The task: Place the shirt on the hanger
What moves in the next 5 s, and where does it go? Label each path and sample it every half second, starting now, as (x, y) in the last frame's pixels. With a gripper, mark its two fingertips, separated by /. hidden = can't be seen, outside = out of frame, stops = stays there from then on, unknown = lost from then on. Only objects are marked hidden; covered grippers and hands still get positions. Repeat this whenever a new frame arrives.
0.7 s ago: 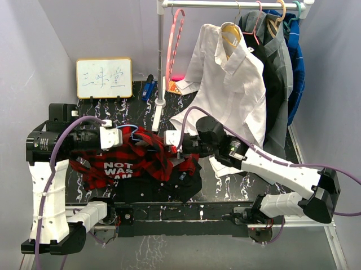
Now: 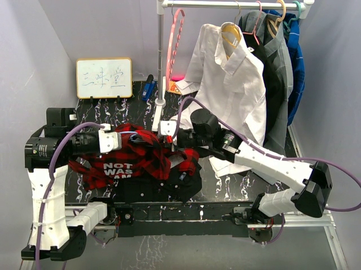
red plaid shirt: (134, 156) (133, 155) (133, 155) (137, 156) (151, 159) (171, 150) (225, 112) (233, 108) (214, 125) (210, 113) (210, 92)
light blue hanger: (137, 146) (135, 144) (134, 142) (144, 143) (173, 144) (200, 120) (256, 59) (252, 49) (214, 68) (213, 47) (219, 19)
pink wavy multi-hook hanger: (174, 48) (174, 48) (174, 48) (174, 48) (174, 48) (174, 48) (174, 48) (173, 46) (172, 45) (170, 44) (168, 43)
white collared shirt: (227, 98) (227, 98) (227, 98) (227, 98) (227, 98) (227, 98) (227, 98) (227, 98) (228, 98) (229, 101) (231, 104)
robot's left gripper: (130, 140)/(130, 141) (133, 140)/(134, 142) (133, 140)/(134, 141) (133, 134)/(134, 138) (128, 118)/(138, 143) (111, 107)/(129, 122) (102, 104)/(123, 115) (102, 104)/(124, 113) (104, 109)/(125, 118) (103, 113)/(124, 122) (110, 128)/(129, 136)
robot's right gripper: (154, 146)/(154, 144) (139, 144)/(139, 141) (141, 148)/(141, 144) (148, 142)/(149, 141) (187, 152)/(187, 151) (210, 136)/(211, 135) (269, 73)/(271, 72) (214, 104)/(216, 104) (217, 98)/(218, 98) (217, 71)/(219, 71) (220, 41)/(221, 41)

